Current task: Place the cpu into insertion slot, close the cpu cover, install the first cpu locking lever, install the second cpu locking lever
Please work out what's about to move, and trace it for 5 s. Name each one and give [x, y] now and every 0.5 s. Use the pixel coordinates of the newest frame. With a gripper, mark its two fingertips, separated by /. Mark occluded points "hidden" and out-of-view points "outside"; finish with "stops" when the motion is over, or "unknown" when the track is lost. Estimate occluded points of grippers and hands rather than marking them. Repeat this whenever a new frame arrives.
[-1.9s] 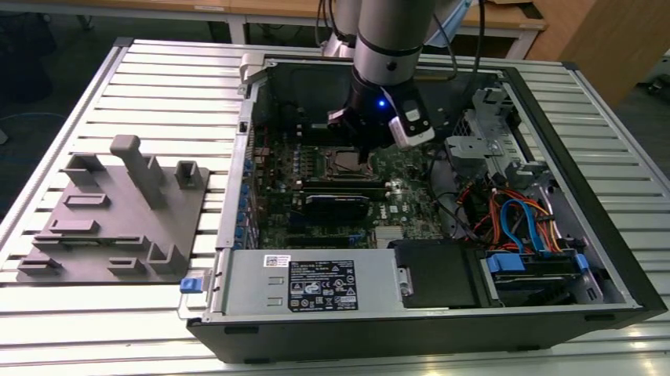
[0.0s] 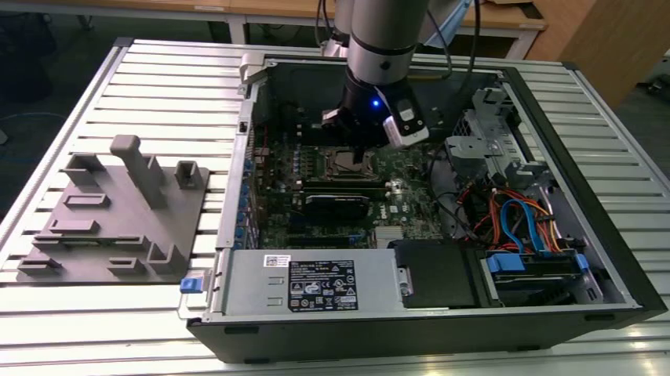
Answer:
metal cpu locking lever: [370, 165] [370, 165] [369, 165] [368, 165] [363, 165] [360, 167] [356, 168] [355, 170] [352, 172] stops
gripper: [356, 167]/[356, 167] [356, 165]/[356, 165] [357, 168]/[356, 168] [356, 174]/[356, 174] [351, 175]/[350, 175] [345, 177]/[345, 177] [342, 179]/[342, 179] [339, 182]/[339, 182] [336, 184]/[336, 184] stops

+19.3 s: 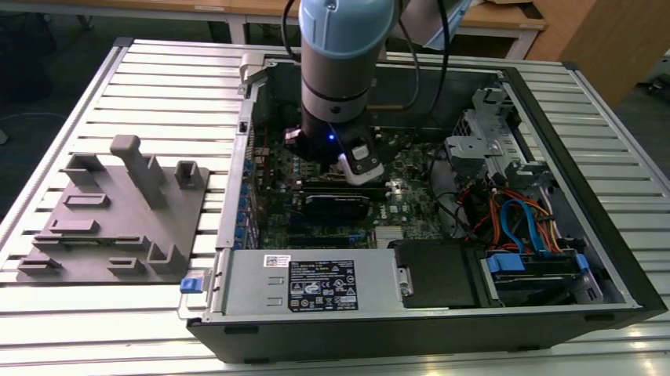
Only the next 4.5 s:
gripper: [325, 177]/[325, 177] [325, 178]/[325, 178] [325, 178]/[325, 178] [325, 178]/[324, 178] [325, 176]/[325, 176] [325, 172]/[325, 172] [326, 168]/[325, 168] [328, 166]/[328, 166] [335, 166]/[335, 166] [338, 166]/[338, 166]

